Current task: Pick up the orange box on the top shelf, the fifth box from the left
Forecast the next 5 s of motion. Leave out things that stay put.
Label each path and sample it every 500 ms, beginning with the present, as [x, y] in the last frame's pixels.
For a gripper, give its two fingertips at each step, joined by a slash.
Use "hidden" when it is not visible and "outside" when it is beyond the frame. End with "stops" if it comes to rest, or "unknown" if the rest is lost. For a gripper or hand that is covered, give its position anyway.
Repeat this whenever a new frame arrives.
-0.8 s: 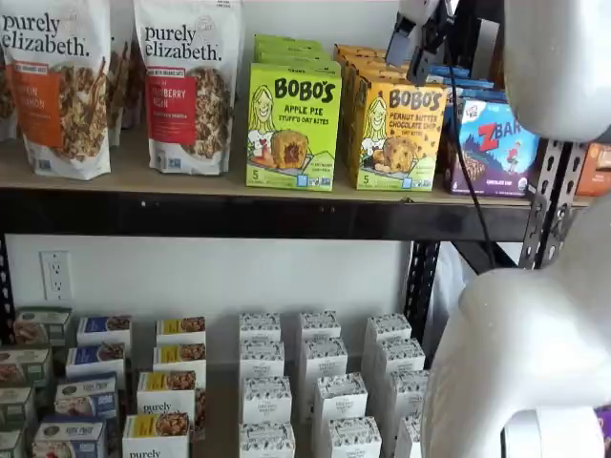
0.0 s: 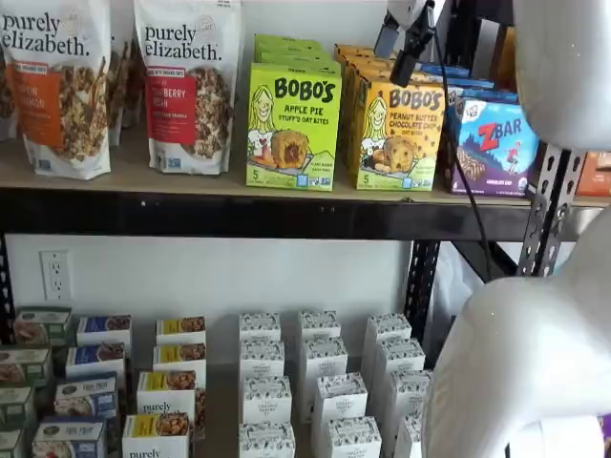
robot gripper: [381, 55]/[398, 85] [385, 62]/[402, 91] [389, 68]/[406, 96] [392, 74]/[410, 102] [391, 82]/[408, 111] [390, 89]/[407, 119] [390, 96]/[406, 126] [392, 97]/[405, 125] [394, 99]/[404, 122] [393, 104]/[401, 123] [387, 105]/[393, 123]

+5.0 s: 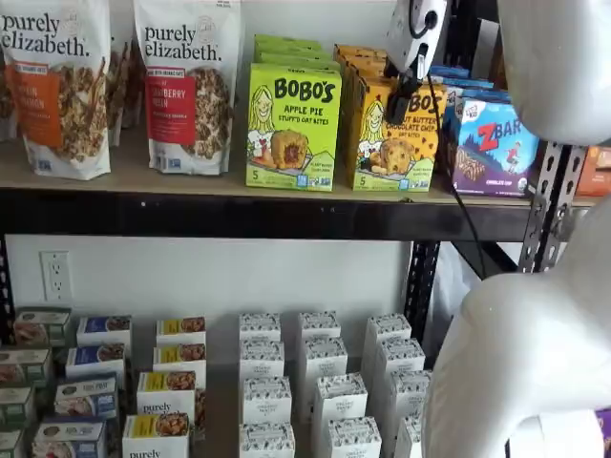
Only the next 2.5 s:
orange Bobo's peanut butter chocolate chip box: [396, 135] [394, 135] [395, 132] [407, 129] [419, 128] [429, 129]
robot gripper: [387, 105]/[393, 123] [384, 106]/[390, 124] [386, 102]/[392, 121] [396, 98]/[403, 117] [406, 95]/[415, 115] [418, 95]/[427, 115]

